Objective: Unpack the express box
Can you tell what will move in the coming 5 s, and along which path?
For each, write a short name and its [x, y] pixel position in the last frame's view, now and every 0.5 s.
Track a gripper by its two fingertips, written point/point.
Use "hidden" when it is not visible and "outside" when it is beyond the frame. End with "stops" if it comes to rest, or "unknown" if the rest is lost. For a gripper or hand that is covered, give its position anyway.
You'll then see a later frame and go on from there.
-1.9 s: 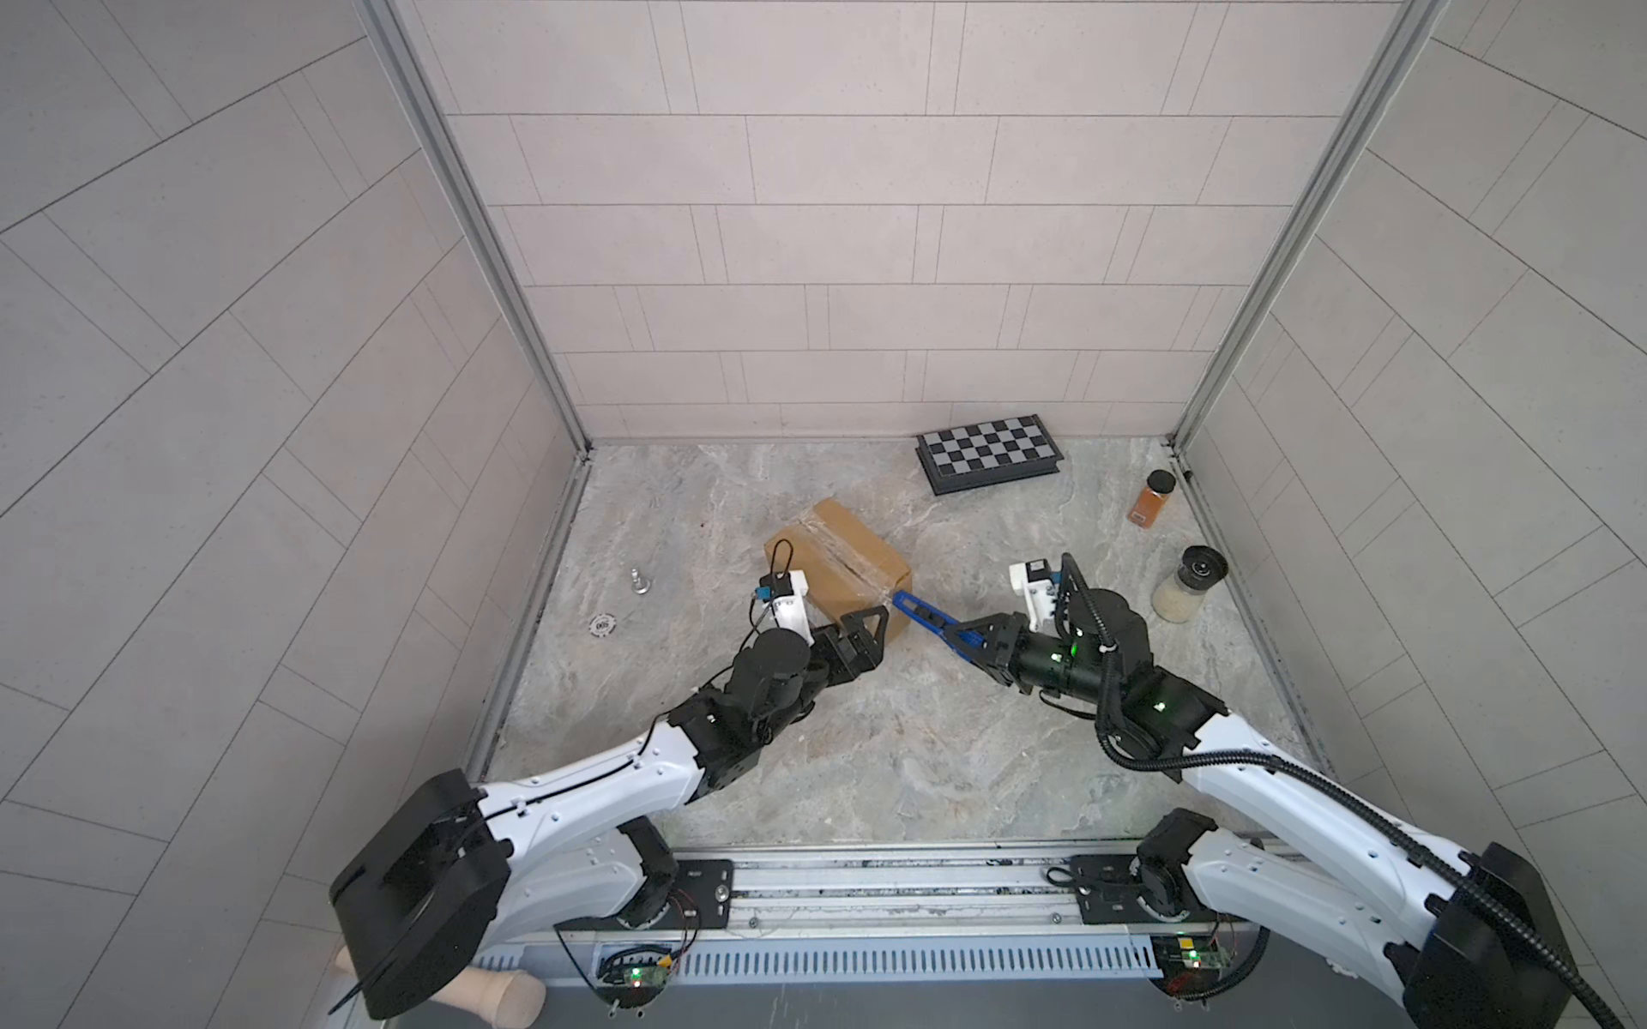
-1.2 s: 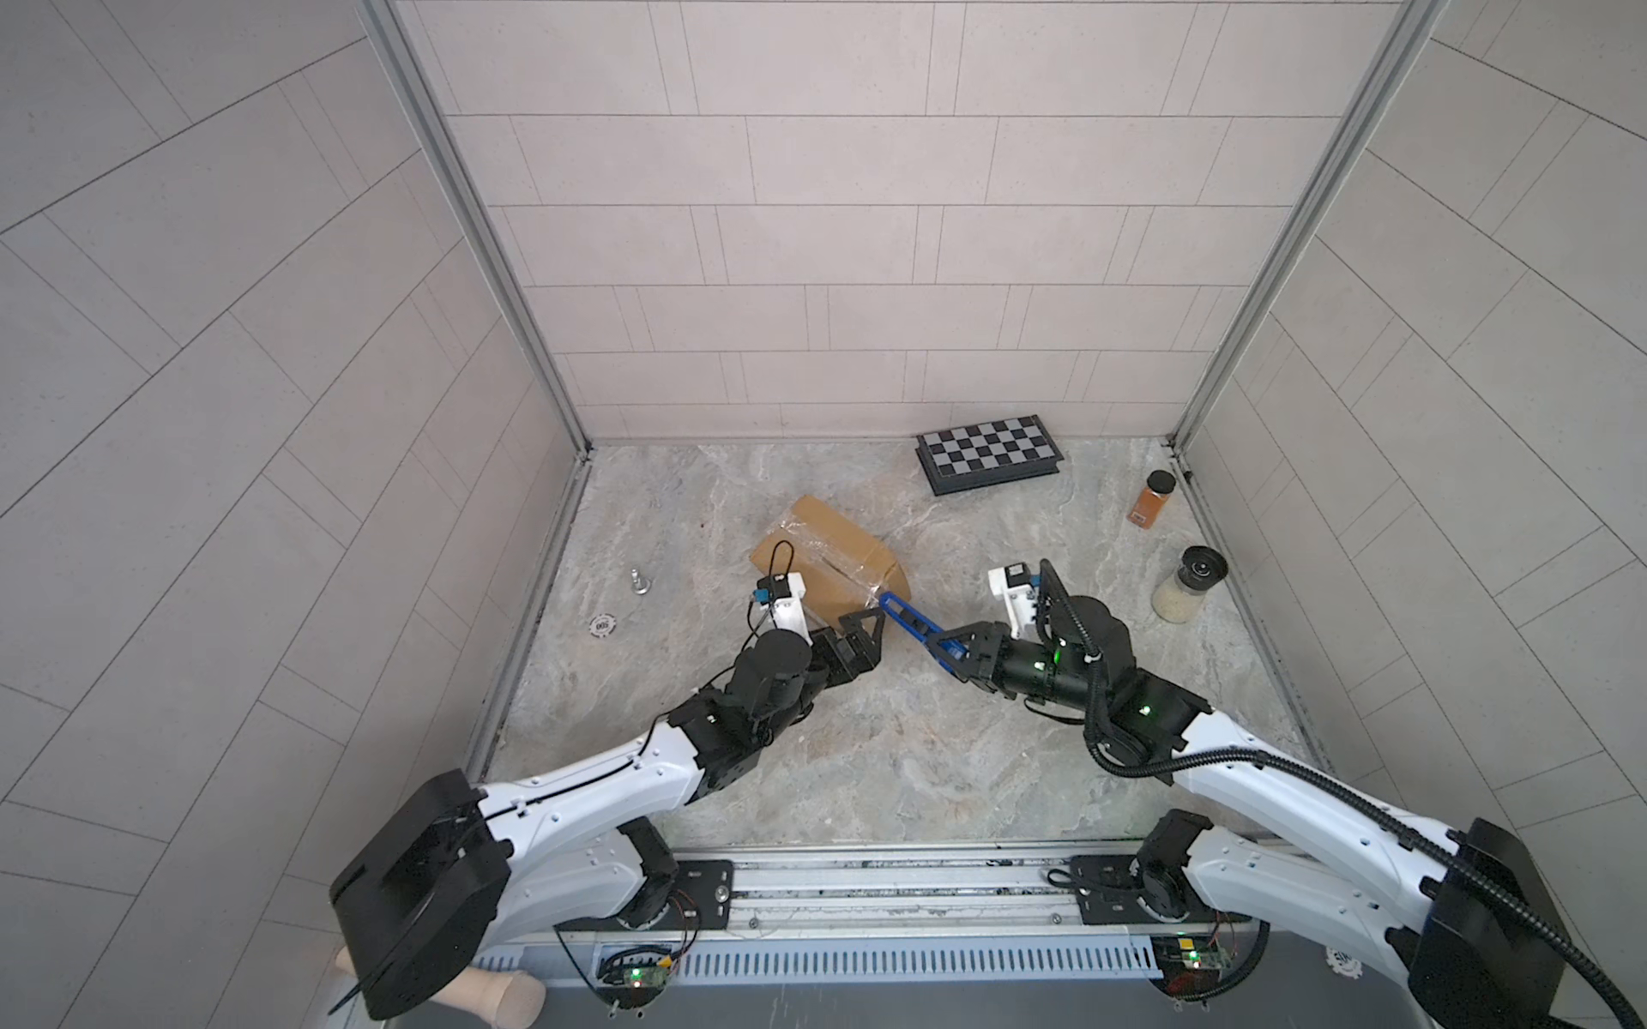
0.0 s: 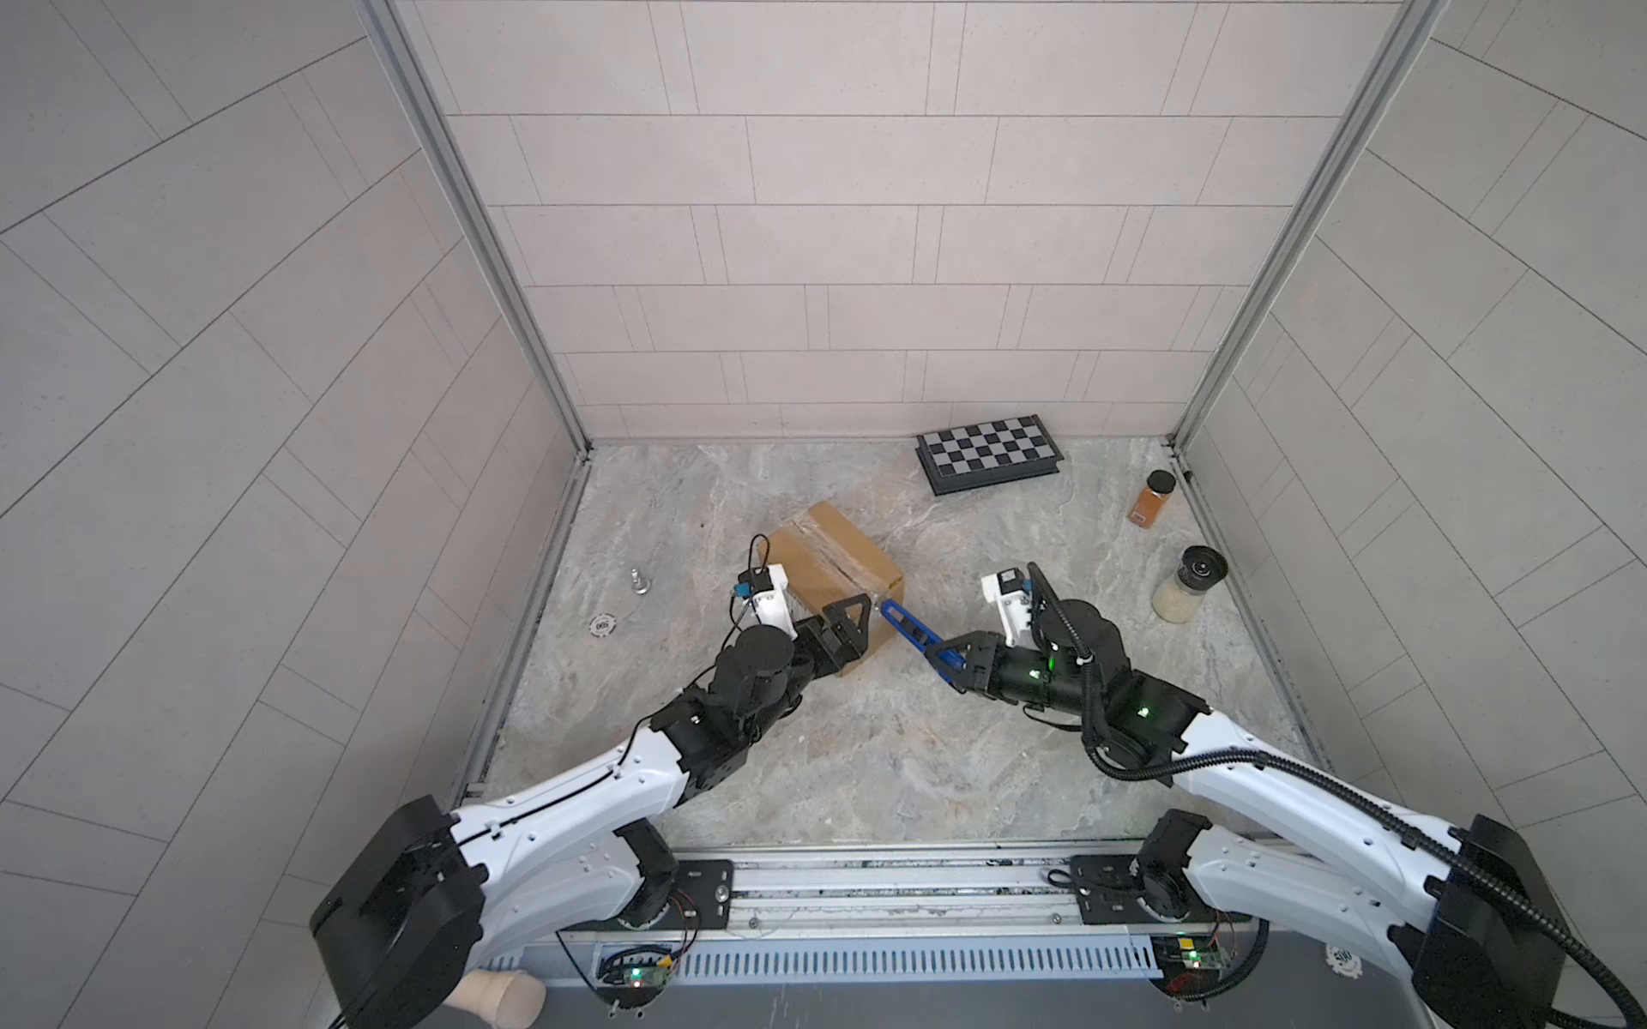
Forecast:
blue utility knife: [919, 635] [914, 628] [909, 636] [903, 644] [902, 649] [897, 654] [893, 654] [895, 646] [890, 658] stops
right gripper: [937, 643]/[932, 661] [932, 635]/[926, 653] [925, 643]/[919, 661] [919, 650]/[912, 668] [918, 654]/[910, 672] [913, 657]/[905, 675] [909, 657]/[901, 675] [911, 648]/[903, 666] [901, 661]/[894, 679] stops

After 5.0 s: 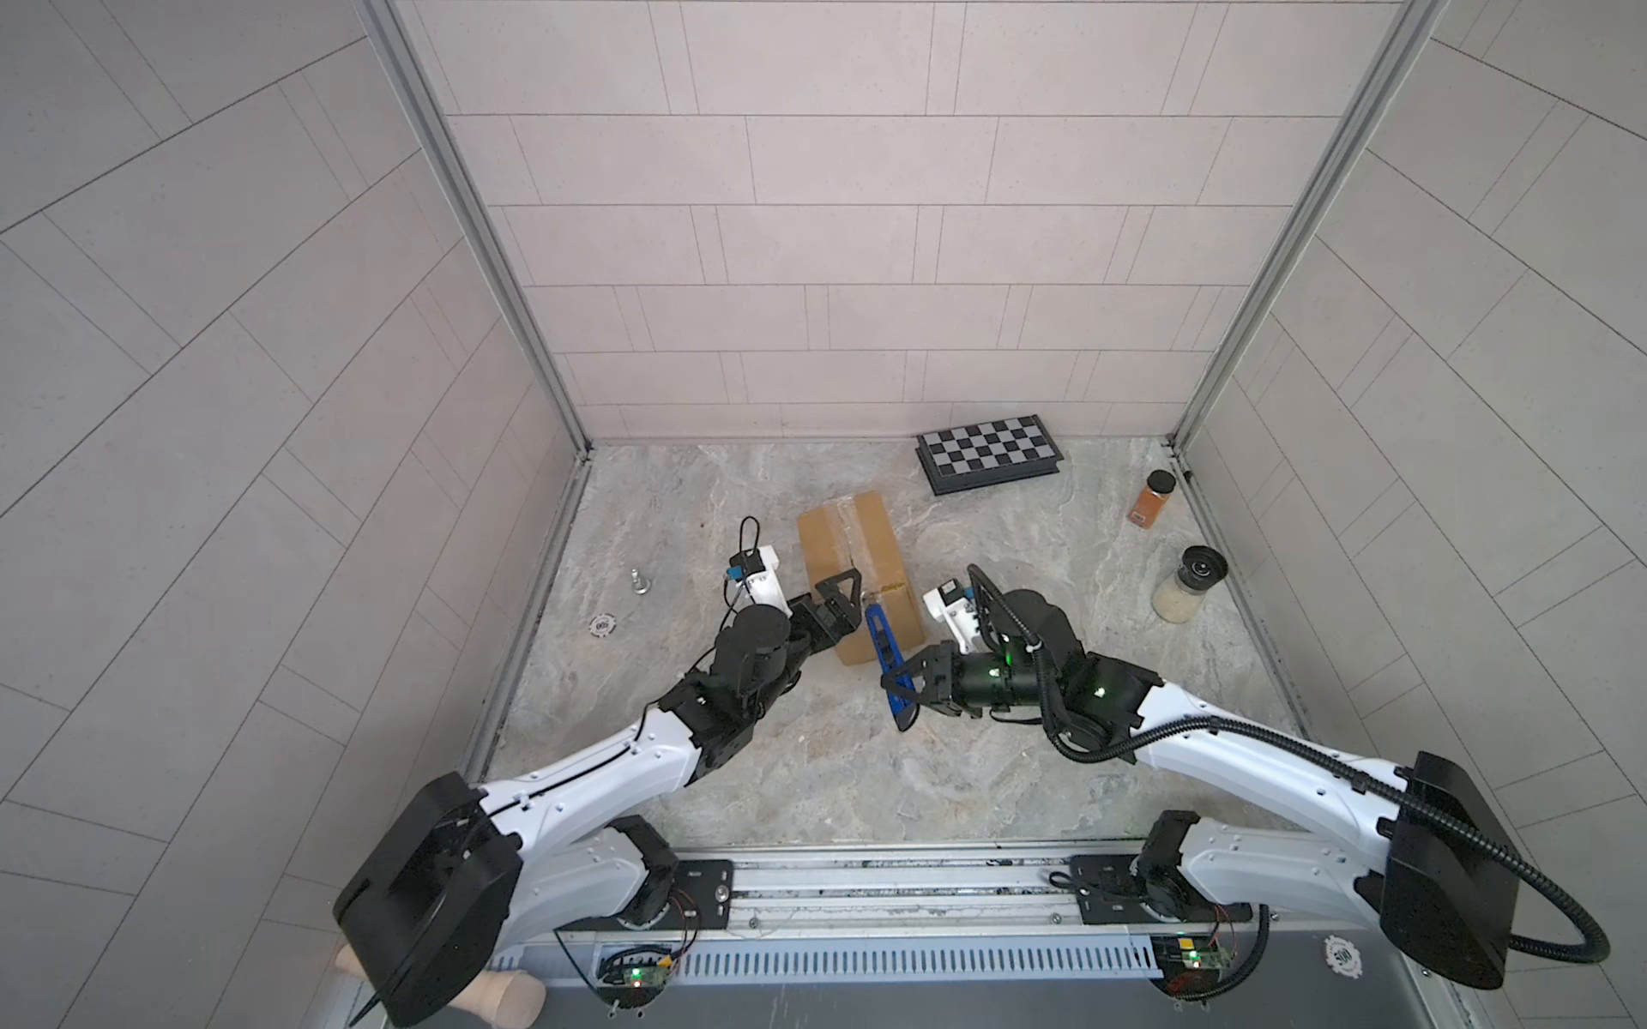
taped cardboard box: [860, 576] [857, 579] [870, 576] [854, 576] [862, 577] [873, 575] [880, 567] [882, 588] [883, 592] [907, 591] [938, 589]
blue utility knife: [888, 661] [875, 671] [872, 661] [867, 674] [865, 672] [861, 677] [859, 677] [898, 690] [908, 697] [938, 694] [976, 690]
left gripper: [860, 571]/[860, 607] [857, 569]/[857, 605] [860, 569]/[862, 602] [857, 566]/[857, 605] [861, 561]/[862, 599] [873, 565]/[870, 603] [884, 575]/[881, 611] [857, 557]/[854, 595] [884, 535]/[876, 576] [900, 552]/[892, 589] [905, 564]/[897, 598]
right gripper: [893, 666]/[885, 684] [878, 677]/[870, 695] [875, 666]/[867, 684] [865, 679]/[857, 695] [865, 677]/[856, 695] [861, 681]/[850, 698] [859, 680]/[849, 696] [898, 699]/[888, 716] [906, 707]/[895, 725] [936, 705]/[926, 722] [973, 703]/[965, 718]

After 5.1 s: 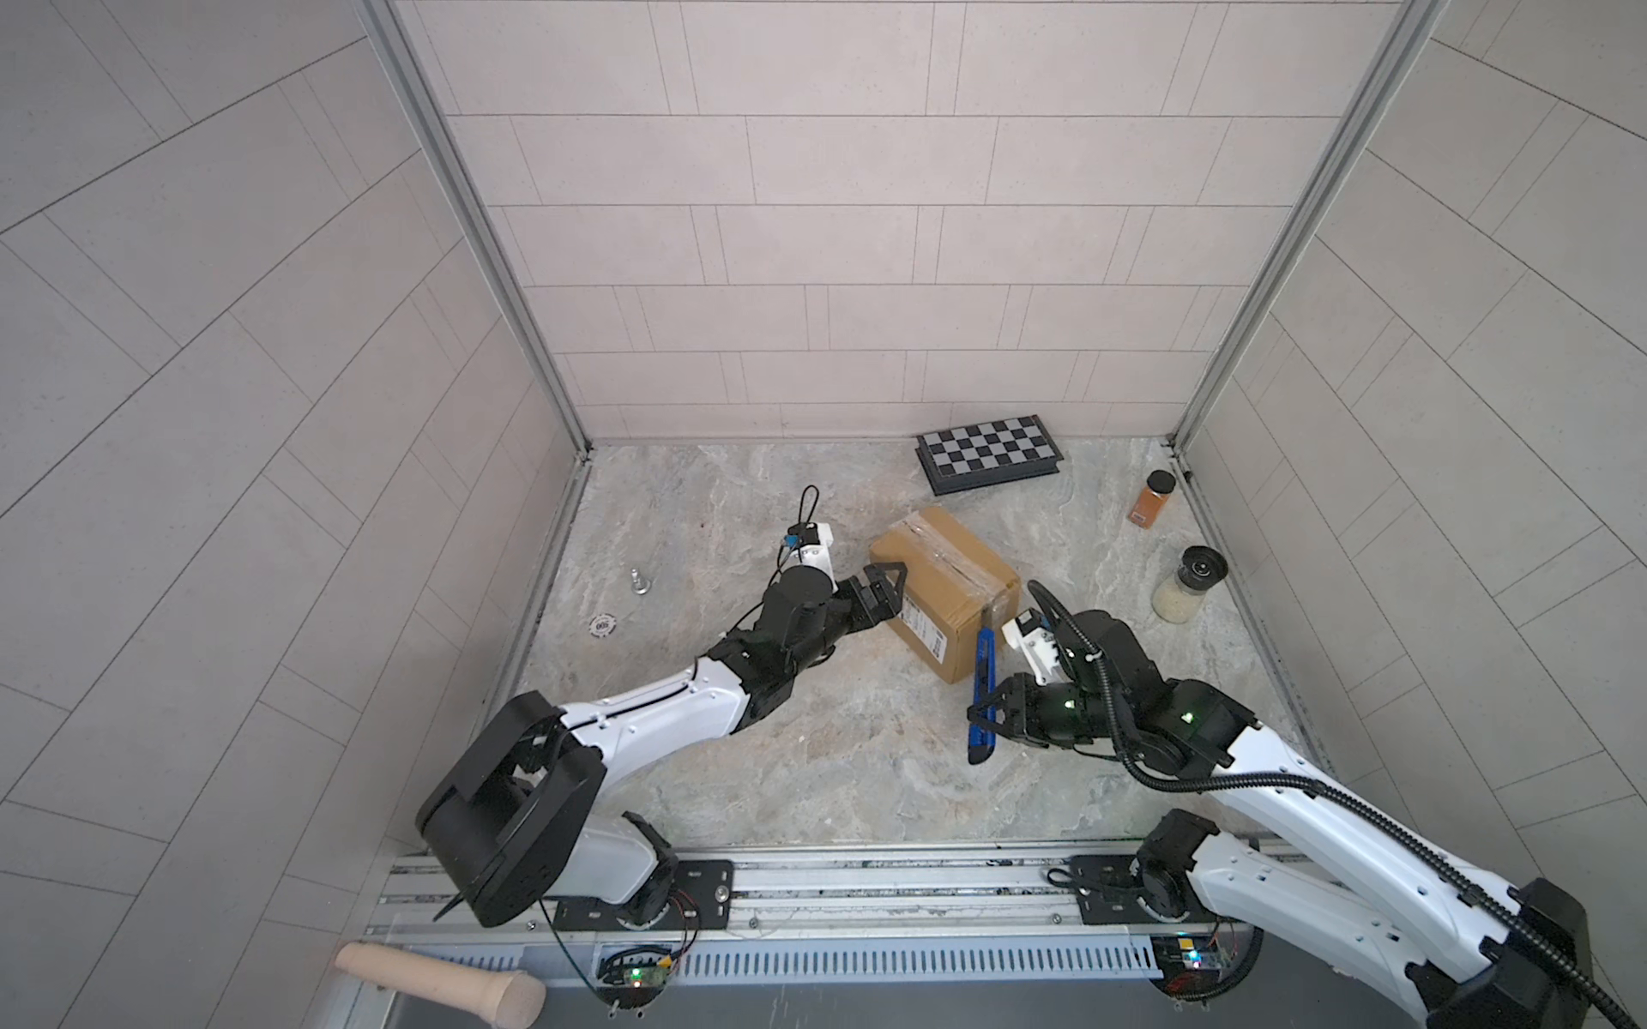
taped cardboard box: [944, 589] [911, 584] [903, 587] [914, 584] [914, 584] [916, 581] [914, 574] [914, 574] [914, 574] [907, 577] [882, 586]
blue utility knife: [983, 689] [939, 697] [934, 695] [952, 695] [968, 686] [980, 671] [1006, 656] [1005, 637] [1000, 623] [986, 579] [987, 547]
left gripper: [906, 566]/[898, 599] [893, 535]/[885, 576] [921, 535]/[914, 569] [944, 530]/[937, 558] [945, 527]/[937, 555] [947, 525]/[939, 553] [944, 520]/[937, 548] [915, 491]/[910, 521] [880, 458]/[877, 489] [890, 507]/[879, 533] [837, 544]/[830, 578]
right gripper: [980, 702]/[973, 718] [942, 710]/[932, 725] [937, 707]/[926, 723] [960, 707]/[947, 723] [981, 702]/[968, 718] [998, 689]/[986, 705] [1022, 671]/[1009, 687] [1020, 656]/[1007, 669] [1010, 643]/[997, 653] [993, 595]/[981, 605] [995, 561]/[982, 571]

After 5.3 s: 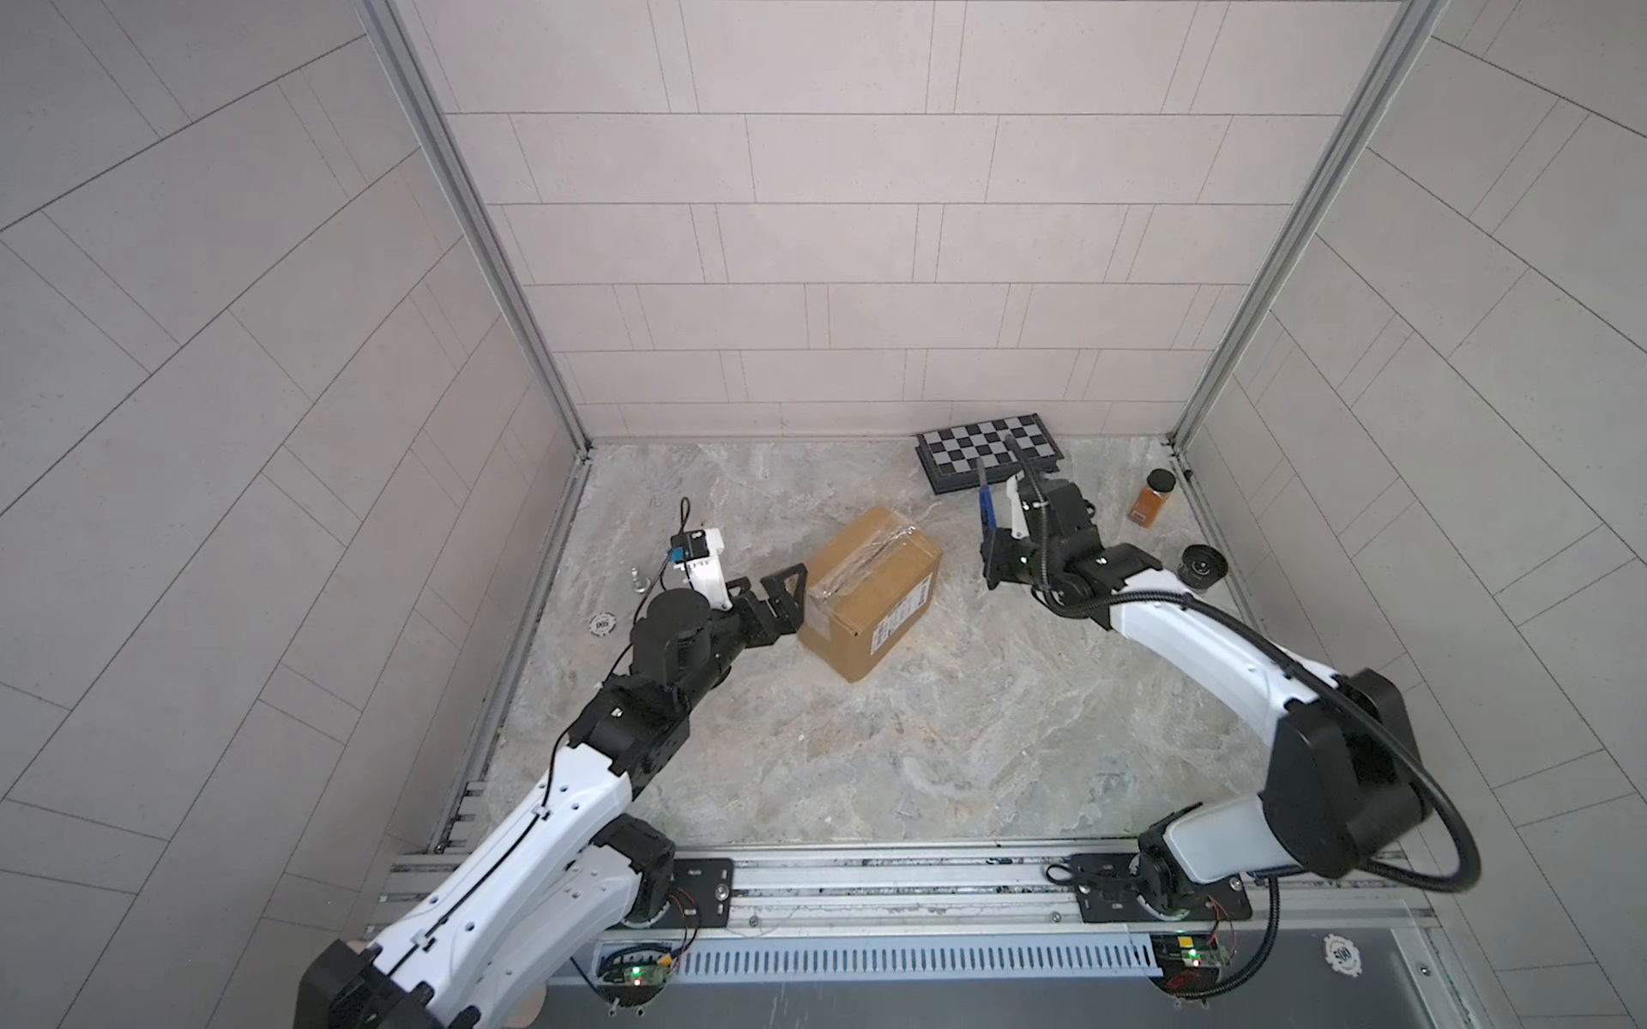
blue utility knife: [988, 527] [949, 567] [895, 523] [932, 536] [901, 559] [866, 565] [856, 564] [852, 563] [836, 545] [821, 535] [813, 530]
left gripper: [806, 566]/[800, 605] [826, 554]/[820, 591] [837, 583]/[828, 623] [816, 561]/[806, 603] [829, 533]/[839, 549] [834, 517]/[847, 527] [832, 512]/[845, 523] [831, 512]/[844, 522] [811, 499]/[821, 509] [785, 491]/[795, 499] [780, 486]/[787, 496]
right gripper: [996, 540]/[983, 551] [960, 582]/[947, 593] [908, 534]/[895, 546] [947, 552]/[934, 565] [918, 577]/[907, 590] [888, 585]/[878, 598] [879, 584]/[868, 599] [878, 584]/[867, 599] [893, 563]/[880, 584] [878, 551]/[865, 569] [855, 548]/[842, 558]

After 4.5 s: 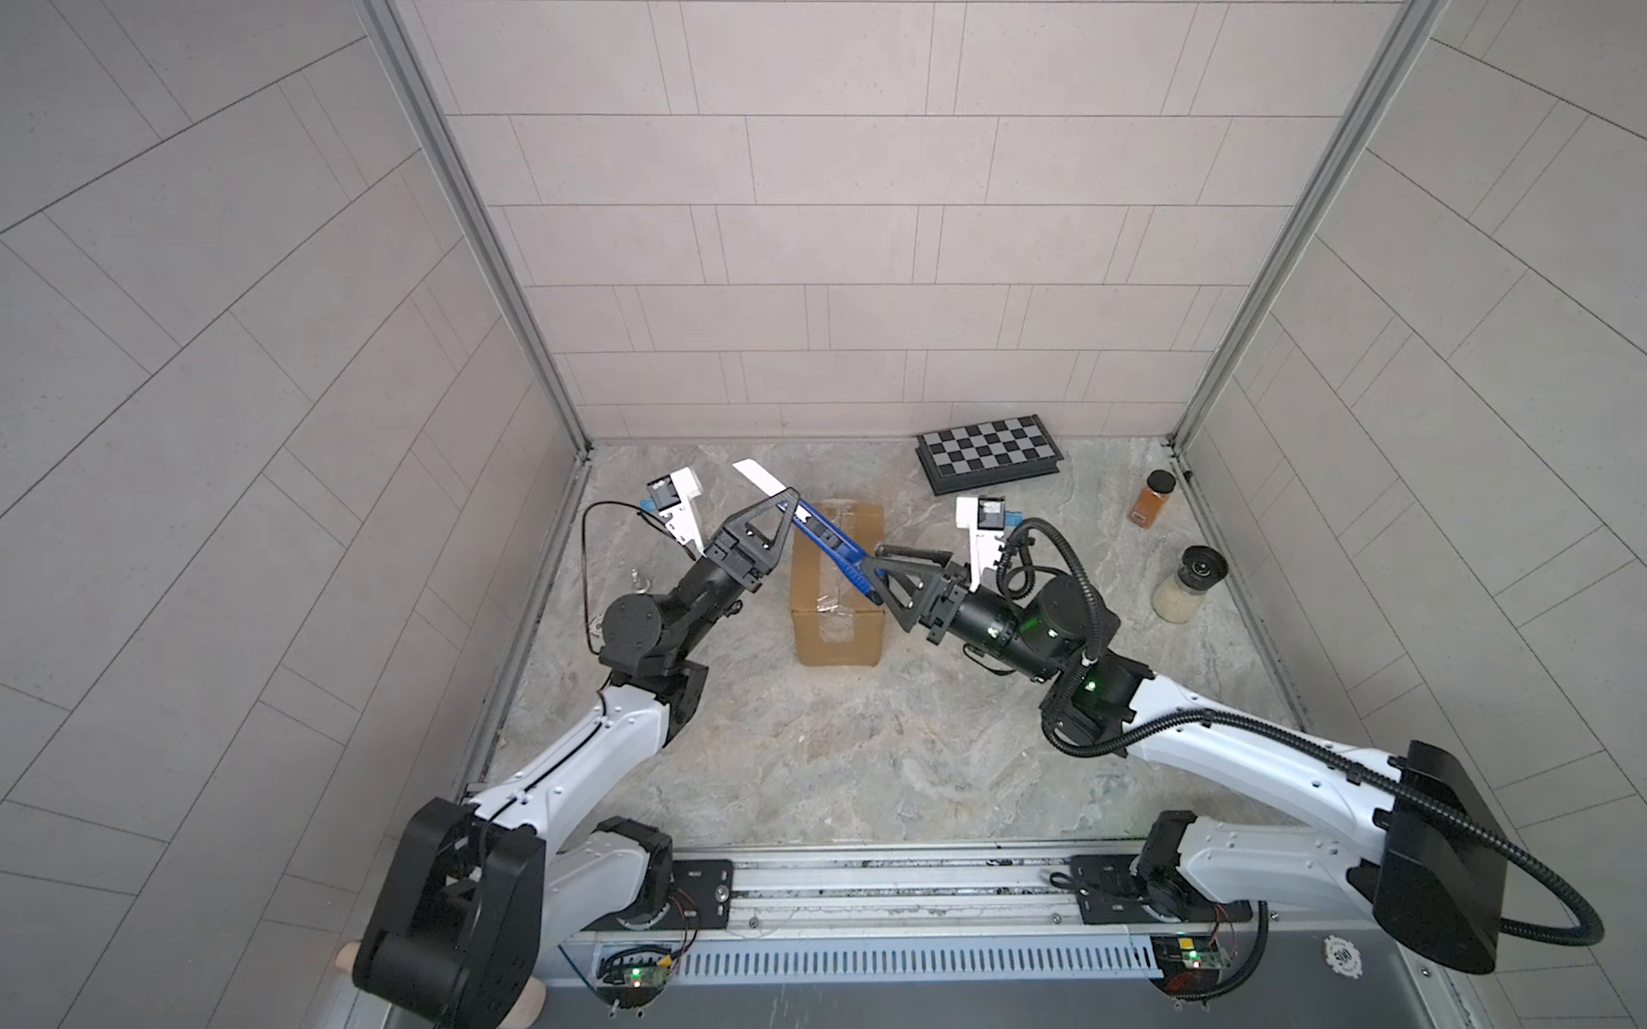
blue utility knife: [821, 535] [813, 530] [813, 530] [818, 530] [953, 523] [934, 552] [884, 543] [959, 550] [907, 579] [954, 617] [960, 656]
left gripper: [785, 491]/[795, 499] [780, 486]/[787, 496] [780, 484]/[787, 494] [780, 486]/[787, 496] [780, 540]/[785, 552] [799, 579]/[795, 613] [810, 593]/[802, 634] [801, 589]/[800, 626] [812, 582]/[810, 618] stops
right gripper: [878, 551]/[865, 569] [854, 548]/[841, 558] [847, 543]/[836, 553] [849, 543]/[839, 553] [969, 537]/[956, 544] [952, 562]/[940, 571] [906, 551]/[896, 564] [983, 560]/[972, 573] [935, 585]/[925, 598] [985, 627]/[974, 642] [988, 665]/[978, 678]

